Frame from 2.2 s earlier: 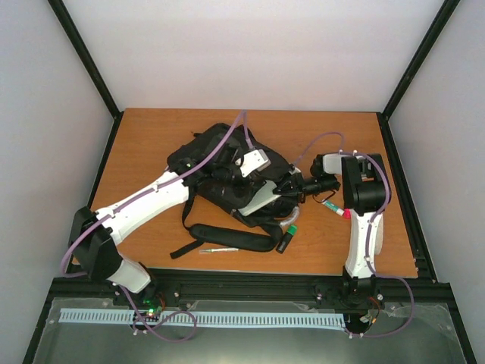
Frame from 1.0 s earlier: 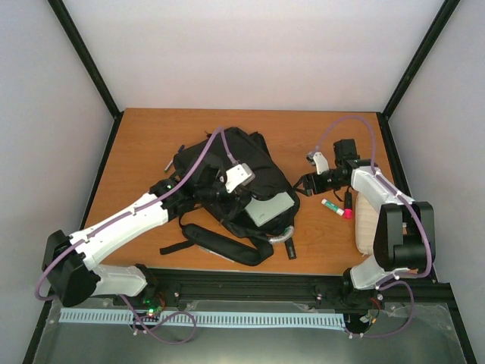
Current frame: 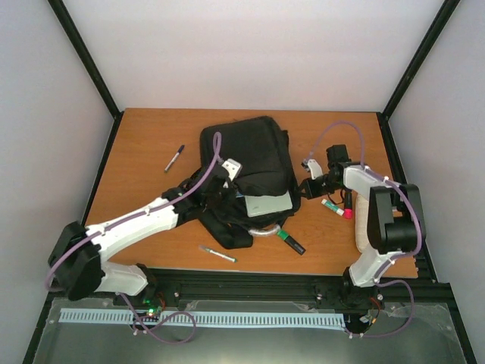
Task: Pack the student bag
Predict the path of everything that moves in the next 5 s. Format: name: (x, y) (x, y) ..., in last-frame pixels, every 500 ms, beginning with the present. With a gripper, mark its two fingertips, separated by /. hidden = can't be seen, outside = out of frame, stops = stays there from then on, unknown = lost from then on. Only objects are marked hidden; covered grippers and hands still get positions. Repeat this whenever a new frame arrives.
black backpack: (249, 174) (252, 171) (254, 170) (253, 169) (254, 168) (255, 167) stops
grey notebook: (266, 196) (265, 191) (267, 189) (266, 184) hidden hidden (264, 171) hidden hidden hidden hidden
left gripper: (237, 190)/(236, 193) (243, 182)/(241, 185) (248, 170)/(247, 173) (249, 168)/(247, 171) (250, 169)/(248, 172) (252, 171)/(250, 174) (254, 174)/(252, 177) (254, 180)/(252, 183) (252, 187)/(249, 190) stops
right gripper: (299, 187)/(303, 197) (293, 196)/(303, 206) (267, 208)/(269, 214) (258, 204)/(259, 212) (253, 196)/(252, 203) (265, 200)/(268, 208) (289, 213)/(300, 222) (327, 216)/(337, 229) (371, 214)/(374, 229) (374, 224)/(375, 230) (366, 228)/(371, 230)

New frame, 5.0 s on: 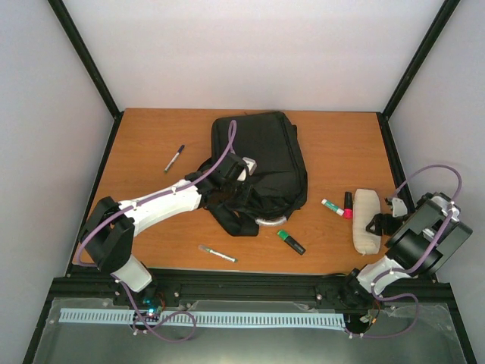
beige pencil case: (367, 221) (365, 219) (373, 200) (329, 177) (293, 181) (284, 207) (280, 215) (275, 206) (267, 199) (265, 200) (264, 202)
white and green glue stick: (333, 207) (328, 210) (324, 215) (323, 216) (325, 214) hidden hidden (329, 209) stops
left gripper: (251, 188)/(249, 191) (251, 188)/(249, 191) (253, 186)/(251, 189) (257, 178)/(255, 181) (261, 171)/(259, 174) (259, 166)/(257, 169) (256, 162)/(254, 165) (254, 160)/(252, 163) (252, 160)/(250, 163) (250, 162)/(248, 165) (249, 164)/(247, 167)
right gripper: (366, 228)/(371, 230) (367, 227)/(370, 229) (376, 209)/(379, 212) (334, 186)/(338, 189) (300, 189)/(304, 191) (291, 214)/(295, 216) (286, 220)/(290, 222) (281, 210)/(285, 211) (276, 201)/(280, 204) (278, 202)/(284, 207) (283, 212)/(291, 216)

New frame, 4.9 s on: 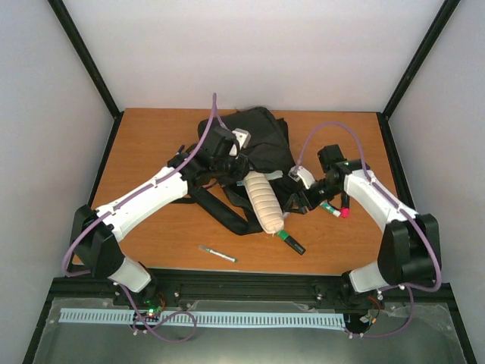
beige pencil case: (264, 202) (263, 202) (261, 198) (256, 187) hidden hidden hidden hidden hidden hidden hidden
left gripper: (249, 164)/(247, 167) (249, 164)/(247, 167) (248, 164)/(247, 167) (247, 164)/(246, 167) (247, 164)/(246, 167) (247, 164)/(246, 167) (241, 167)/(238, 175) (232, 171)/(228, 187) (224, 182)/(219, 201) (215, 207)/(212, 223) (217, 213)/(214, 228)
right gripper: (283, 209)/(293, 212) (280, 225)/(286, 230) (274, 228)/(278, 234) (262, 212)/(264, 216) (250, 199)/(252, 204) (245, 195)/(247, 200) (255, 203)/(260, 209) (269, 213)/(278, 223) (274, 213)/(286, 224) (263, 195)/(276, 203) (277, 183)/(286, 193)

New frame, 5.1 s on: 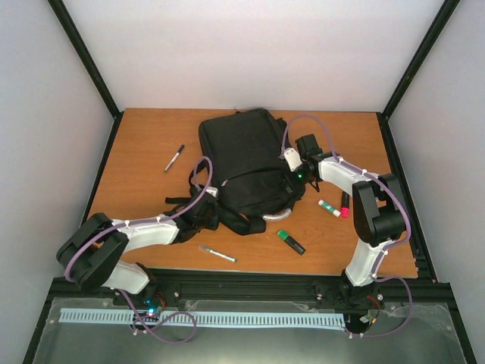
black backpack: (249, 165) (249, 165) (249, 165) (249, 165) (249, 166) (246, 167) (245, 167) (242, 166) stops
left gripper: (219, 212)/(216, 228) (219, 212)/(213, 230) (223, 210)/(217, 226) (226, 209)/(219, 223) (225, 210)/(219, 225) (224, 219)/(218, 233) (236, 225)/(227, 241) (249, 227)/(238, 242) (259, 229)/(245, 245) (248, 213)/(239, 231) (229, 196)/(227, 214)
right gripper: (283, 180)/(290, 191) (282, 177)/(291, 189) (278, 180)/(288, 191) (274, 184)/(285, 194) (263, 187)/(275, 196) (239, 183)/(253, 191) (239, 183)/(253, 191) (240, 182)/(254, 190) (252, 178)/(264, 187) (268, 185)/(279, 194) (269, 204)/(281, 215)

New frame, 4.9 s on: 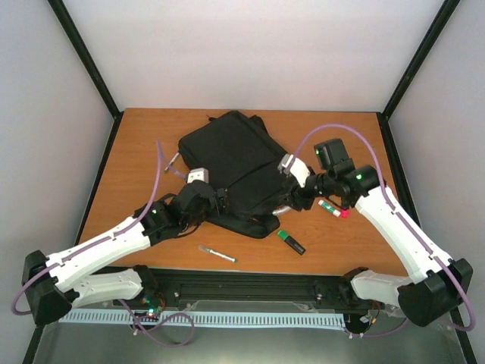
left gripper: (228, 191)/(227, 212) (232, 204)/(230, 217) (243, 200)/(241, 209) (249, 194)/(247, 199) stops
right gripper: (278, 198)/(290, 208) (253, 216)/(265, 228) (253, 214)/(263, 225) (257, 203)/(266, 213) (258, 200)/(266, 210) (259, 198)/(268, 209) (264, 198)/(271, 208) (267, 198)/(274, 207) (267, 199)/(274, 208) (265, 198)/(272, 207) (262, 196)/(269, 206)

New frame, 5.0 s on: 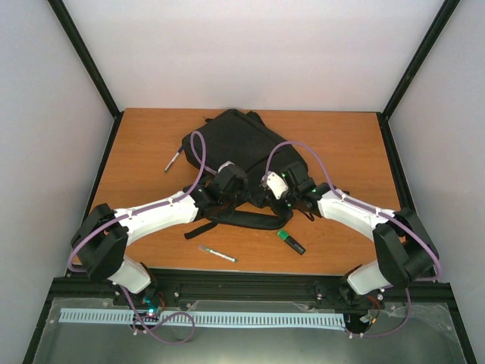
black backpack: (243, 162) (243, 162) (243, 163) (242, 163) (242, 165) (241, 167) (239, 169) stops
left gripper: (250, 193)/(248, 197) (250, 193)/(248, 197) (246, 199)/(244, 203) (246, 199)/(243, 204) (244, 202)/(241, 207) (242, 201)/(241, 209) (242, 194)/(243, 215) (247, 202)/(244, 217) (247, 208)/(243, 216) stops
right gripper: (262, 196)/(269, 206) (264, 199)/(271, 209) (273, 195)/(280, 203) (282, 184)/(290, 193) (279, 195)/(288, 203) (253, 205)/(262, 213) (279, 194)/(289, 201) (276, 200)/(284, 208) (286, 189)/(291, 198) (273, 194)/(278, 200) (283, 186)/(287, 190)

